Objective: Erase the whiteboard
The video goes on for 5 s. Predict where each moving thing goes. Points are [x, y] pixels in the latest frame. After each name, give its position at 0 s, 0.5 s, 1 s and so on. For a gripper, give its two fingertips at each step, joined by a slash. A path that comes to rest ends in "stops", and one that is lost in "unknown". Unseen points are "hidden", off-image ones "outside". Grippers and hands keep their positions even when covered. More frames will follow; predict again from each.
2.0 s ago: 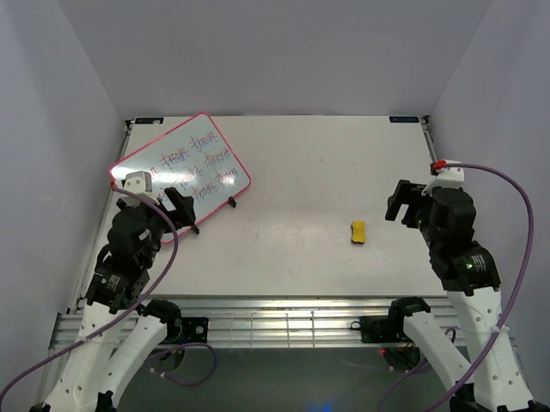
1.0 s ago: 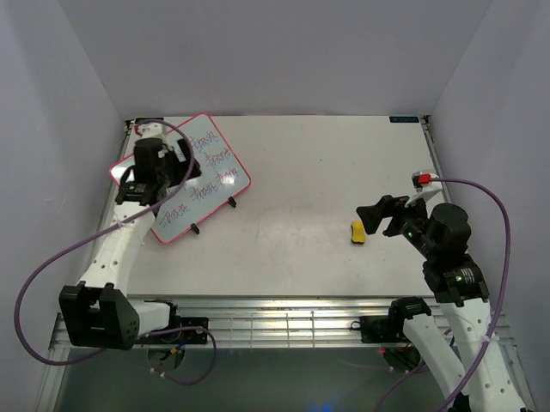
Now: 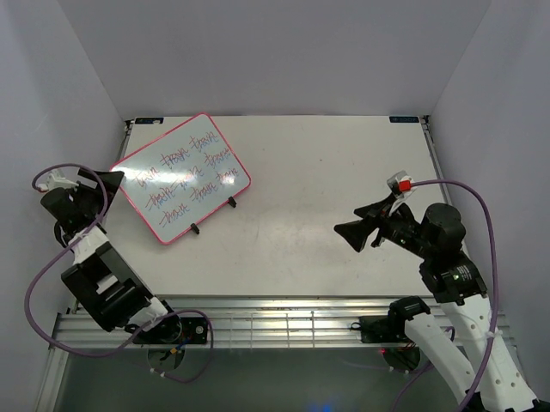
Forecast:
pink-framed whiteboard: [181, 178] [181, 178] [181, 178] [181, 178] [182, 176] [186, 171] [206, 157] [250, 172] [257, 227] [260, 245] [261, 249]
robot's left gripper: [112, 190]/[121, 172] [122, 180]/[130, 168] [126, 174]/[132, 165] [126, 169]/[131, 162] [133, 163]/[133, 163] [135, 152]/[135, 152] [165, 120]/[165, 120] [213, 132]/[213, 132] [220, 179]/[221, 179] [224, 200]/[225, 199] [226, 203]/[226, 203]
robot's right gripper: [335, 225]/[354, 210] [333, 228]/[351, 211] [330, 231]/[347, 213] [326, 231]/[343, 214] [325, 229]/[343, 213] [326, 228]/[344, 212] [327, 224]/[347, 212] [343, 200]/[370, 200] [347, 209]/[373, 211] [348, 230]/[375, 231] [351, 232]/[370, 233]

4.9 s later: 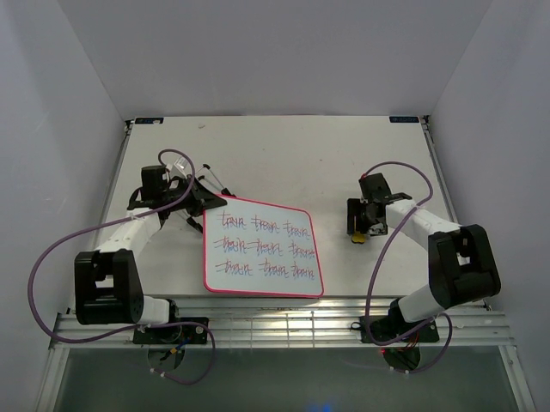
pink-framed whiteboard: [261, 248] [261, 251] [261, 254] [261, 255] [265, 254] [268, 256] [270, 258] [270, 259] stops
yellow eraser: [357, 232] [357, 232] [357, 232] [344, 229] [283, 225] [228, 232] [225, 230] [250, 222] [240, 231] [241, 237] [285, 243]
robot's left gripper: [226, 203]/[226, 203] [227, 205]/[227, 204] [227, 207]/[227, 207] [228, 209]/[228, 208] [233, 201]/[234, 201] [235, 206]/[236, 206] [237, 207]/[238, 207] [236, 210]/[236, 210] [236, 212]/[236, 212] stops
robot's right gripper: [350, 232]/[371, 233] [352, 232]/[368, 233] [353, 231]/[364, 231] [345, 227]/[355, 227] [272, 224]/[279, 219] [213, 236]/[221, 228] [221, 232]/[229, 225] [253, 222]/[261, 218] [239, 233]/[247, 227] [230, 236]/[237, 231] [283, 244]/[290, 241]

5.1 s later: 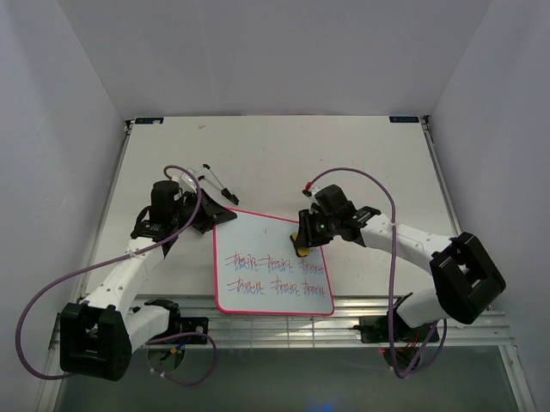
pink-framed whiteboard: [272, 264] [273, 264] [274, 265] [275, 266] [274, 266] [275, 267] [275, 265] [276, 257] [278, 249] stops
yellow eraser: [300, 245] [276, 235] [272, 230] [308, 235] [306, 242] [305, 246] [310, 249] [275, 251] [267, 249] [290, 249] [254, 253]
robot's right gripper: [295, 245]/[303, 244] [281, 238]/[289, 236] [251, 229]/[258, 227] [311, 238]/[317, 239] [310, 242]/[316, 242] [286, 244]/[291, 243] [314, 249]/[320, 249] [256, 250]/[263, 247] [270, 253]/[276, 250] [296, 248]/[303, 246] [247, 255]/[254, 251]

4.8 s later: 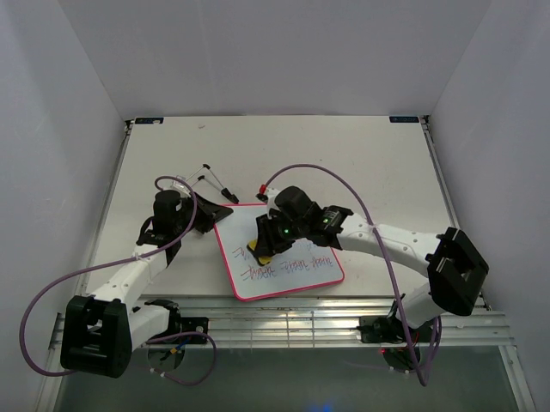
yellow eraser: [260, 252] [244, 254] [241, 256] [247, 273] [289, 262] [271, 269] [255, 277] [247, 281] [257, 279] [302, 263] [317, 255]
robot's right gripper: [255, 254]/[262, 250] [239, 256]/[246, 252] [236, 258]/[243, 253] [244, 275]/[251, 269] [284, 265]/[291, 262] [271, 270]/[277, 265] [246, 281]/[253, 275] [243, 283]/[250, 277] [250, 281]/[257, 275] [299, 264]/[305, 262] [313, 256]/[319, 255]

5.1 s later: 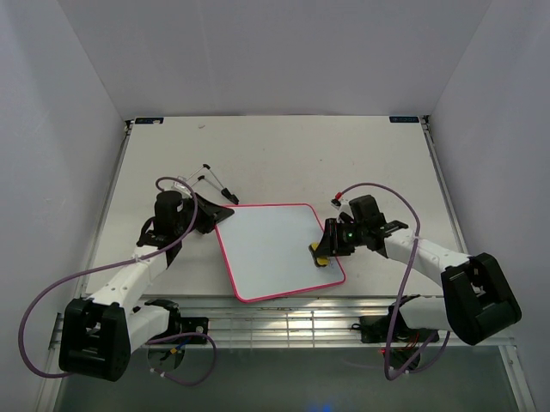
pink-framed whiteboard: [278, 251] [276, 249] [274, 250] [275, 248] [270, 246] stops
yellow eraser: [319, 254] [323, 255] [307, 259] [315, 255] [324, 257] [316, 255] [295, 247] [314, 243] [313, 243] [265, 241] [274, 228]
robot's right gripper: [315, 255]/[322, 255] [323, 253]/[330, 253] [299, 260]/[305, 258] [313, 256]/[319, 256] [319, 255]/[326, 256] [315, 260]/[322, 260] [286, 247]/[291, 246] [315, 242]/[321, 243] [314, 243]/[320, 243] [250, 242]/[256, 239] [289, 218]/[296, 219]

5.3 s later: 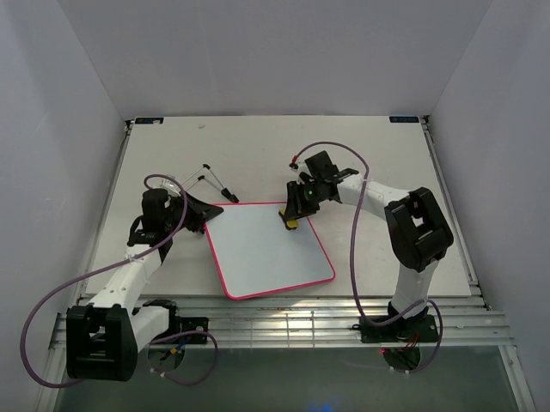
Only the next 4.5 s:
pink-framed whiteboard: [267, 249] [267, 250] [268, 250] [265, 249] [263, 248] [259, 237] [252, 211] [247, 177] [225, 159] [205, 151]
yellow eraser: [288, 218] [233, 254] [271, 257] [323, 230] [345, 218] stops
robot's left gripper: [221, 211]/[221, 210] [220, 212]/[221, 211] [221, 210]/[221, 209] [219, 208]/[220, 207] [217, 206]/[217, 206] [219, 195]/[220, 195] [216, 169]/[216, 169] [214, 138]/[215, 138] [197, 118]/[198, 118] [155, 121]/[156, 122]
robot's right gripper: [284, 220]/[290, 219] [229, 257]/[234, 252] [267, 258]/[273, 254] [331, 227]/[339, 227] [340, 218]/[358, 217] [345, 213]/[368, 213] [346, 210]/[372, 210] [341, 213]/[366, 212] [337, 217]/[361, 214] [332, 220]/[355, 216]

